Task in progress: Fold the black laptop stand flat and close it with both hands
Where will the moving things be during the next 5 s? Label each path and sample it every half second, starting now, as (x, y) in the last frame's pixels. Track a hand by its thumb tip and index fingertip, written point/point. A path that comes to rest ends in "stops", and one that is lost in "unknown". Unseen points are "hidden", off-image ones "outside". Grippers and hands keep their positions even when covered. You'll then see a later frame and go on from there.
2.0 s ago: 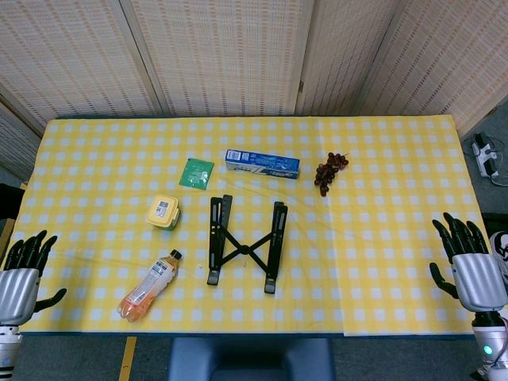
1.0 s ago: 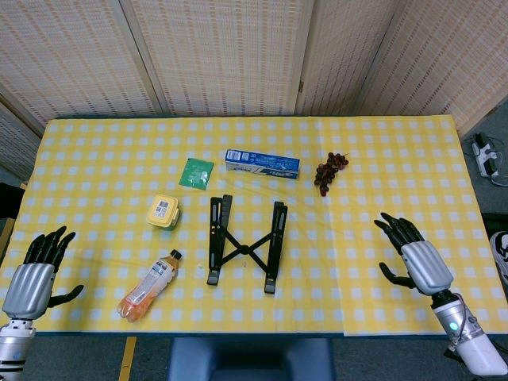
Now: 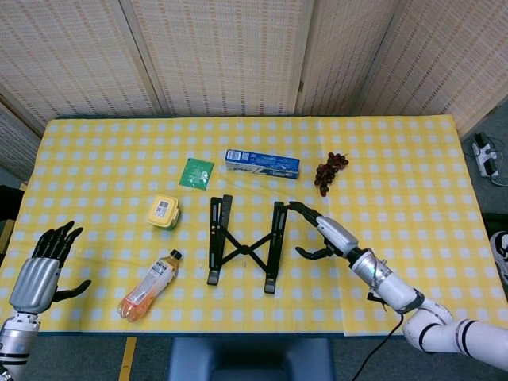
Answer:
black laptop stand: (245, 244) (237, 241) (238, 244) (240, 246) (240, 246) (240, 246) (240, 246) (241, 248) (242, 250) (245, 254) (245, 254)
left robot hand: (90, 281)/(82, 228) (116, 279)/(114, 226) (149, 290)/(159, 240) (178, 294)/(192, 255) (197, 287)/(205, 261) (208, 278)/(212, 260) (207, 279)/(211, 261) (204, 281)/(208, 262) (203, 282)/(207, 262) (204, 284)/(209, 264) (206, 283)/(212, 262)
right robot hand: (296, 248)/(284, 206) (276, 246)/(260, 205) (286, 281)/(262, 236) (294, 302)/(266, 255) (295, 301)/(268, 254) (291, 295)/(266, 249) (278, 290)/(255, 252) (273, 287)/(251, 257) (274, 289)/(252, 264) (276, 297)/(252, 271) (276, 302)/(253, 264)

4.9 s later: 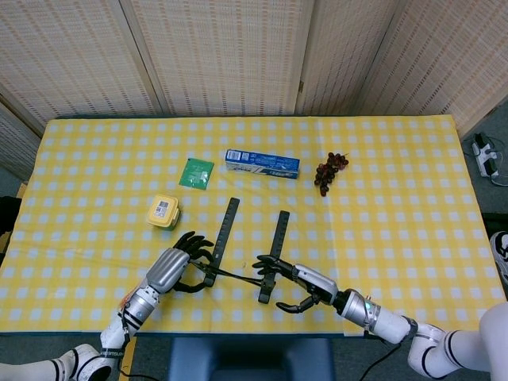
left robot hand: (206, 283)/(213, 261) (206, 281)/(210, 264) (207, 276)/(210, 264) (206, 275)/(208, 265) (208, 275)/(210, 268) (211, 279)/(217, 264) (199, 279)/(210, 250) (183, 275)/(197, 242) (180, 268)/(195, 234) (190, 253)/(211, 222) (202, 236)/(231, 202)
right robot hand: (276, 303)/(252, 266) (277, 292)/(253, 248) (279, 291)/(256, 247) (280, 291)/(256, 248) (281, 293)/(258, 250) (282, 294)/(259, 251) (277, 296)/(256, 251) (281, 278)/(259, 223) (304, 231)/(304, 183) (308, 231)/(301, 198) (299, 256)/(293, 249)

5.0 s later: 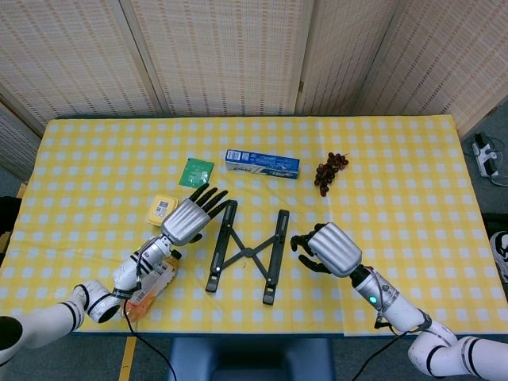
left robot hand: (202, 236)/(231, 202) (209, 232)/(237, 199) (215, 234)/(241, 200) (217, 235)/(243, 201) (217, 235)/(243, 202) (220, 239)/(245, 204) (226, 244)/(251, 209) (229, 246)/(255, 209) (216, 235)/(238, 196) (198, 232)/(217, 190) (189, 230)/(205, 186)
right robot hand: (299, 256)/(293, 249) (296, 262)/(290, 256) (297, 266)/(291, 260) (295, 266)/(290, 260) (289, 265)/(284, 258) (282, 264)/(272, 253) (273, 264)/(262, 251) (267, 264)/(253, 251) (264, 265)/(243, 250) (248, 268)/(234, 259) (241, 269)/(228, 263)

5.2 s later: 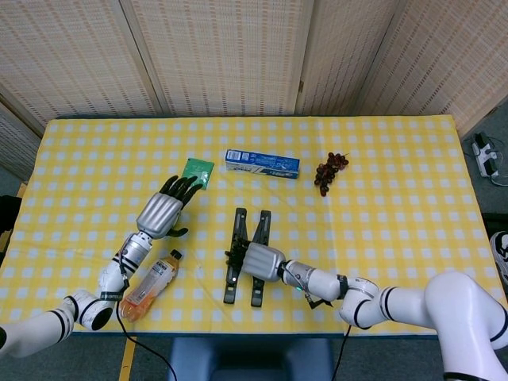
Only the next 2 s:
left robot hand: (187, 229)/(202, 185) (186, 229)/(199, 185) (183, 229)/(198, 184) (180, 228)/(192, 183) (165, 228)/(172, 180)
right robot hand: (240, 269)/(227, 263) (236, 268)/(221, 262) (234, 268)/(221, 261) (245, 266)/(230, 254) (276, 253)/(243, 228)

